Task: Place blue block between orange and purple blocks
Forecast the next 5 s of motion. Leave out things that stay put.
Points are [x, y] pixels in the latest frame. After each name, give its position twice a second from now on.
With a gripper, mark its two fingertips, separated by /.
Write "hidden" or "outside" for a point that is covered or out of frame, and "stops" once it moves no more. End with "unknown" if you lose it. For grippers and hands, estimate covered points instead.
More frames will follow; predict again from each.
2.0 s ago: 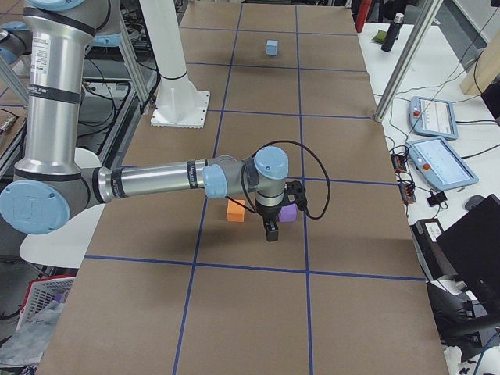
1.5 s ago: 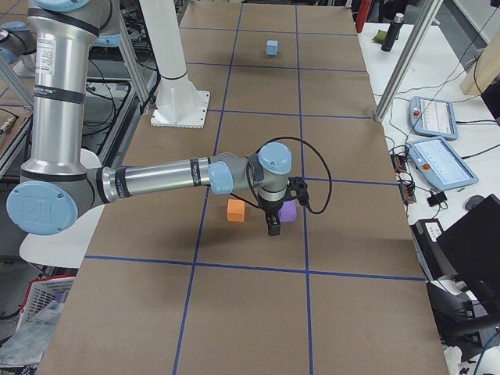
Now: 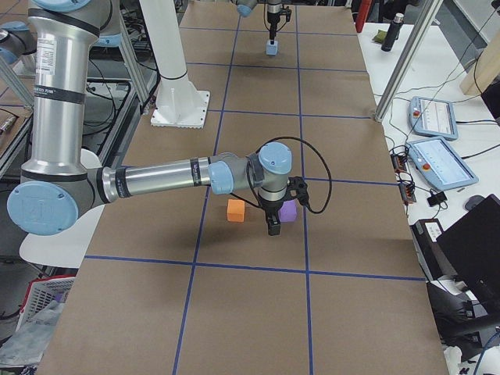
light blue block: [272, 48] [272, 48] [274, 56] [276, 66] [277, 77] [273, 91] [269, 105] hidden hidden hidden hidden
robot's left gripper: [274, 38]/[272, 46] [273, 43]/[271, 50] [273, 47]/[271, 52] [280, 57]/[280, 62] [276, 84]/[277, 89] [270, 103]/[271, 109] [269, 101]/[270, 112] [281, 74]/[280, 83] [290, 33]/[286, 41] [293, 1]/[288, 8] outside
robot's right gripper: [265, 210]/[272, 233] [265, 209]/[272, 233] [265, 209]/[272, 233] [265, 209]/[272, 232] [265, 209]/[272, 232] [265, 210]/[271, 233] [266, 208]/[272, 231] [277, 187]/[284, 209] [285, 142]/[291, 160] [275, 108]/[278, 124] [267, 91]/[269, 104]

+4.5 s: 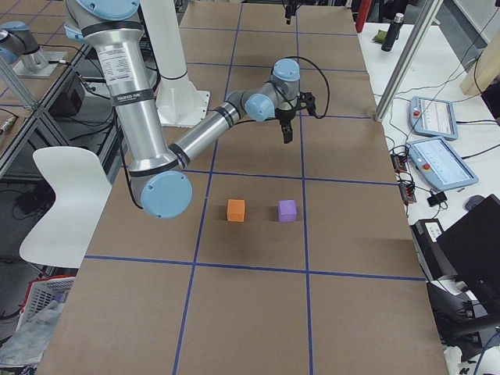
light blue block: hidden hidden [268, 109] [268, 109] [270, 108] [275, 113] [284, 127] [277, 159] [269, 190] [264, 204] [261, 207]
robot's left gripper: [294, 3]/[288, 10] outside outside outside outside outside stops
robot's right gripper: [276, 110]/[279, 126] [267, 92]/[269, 105] [266, 96]/[268, 107] [266, 104]/[268, 114] [267, 107]/[267, 114] [275, 109]/[275, 116] [281, 122]/[283, 131] [273, 161]/[275, 171] [263, 191]/[264, 204] [264, 200]/[263, 212] [260, 203]/[260, 215]

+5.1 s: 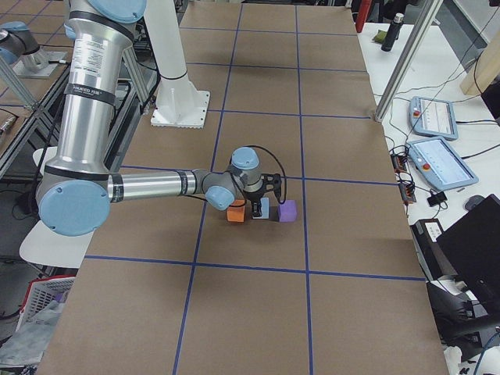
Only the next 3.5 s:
robot's right gripper: [260, 203]/[260, 215] [260, 202]/[260, 217] [265, 202]/[267, 224] [264, 217]/[268, 242] [256, 226]/[259, 253] stops

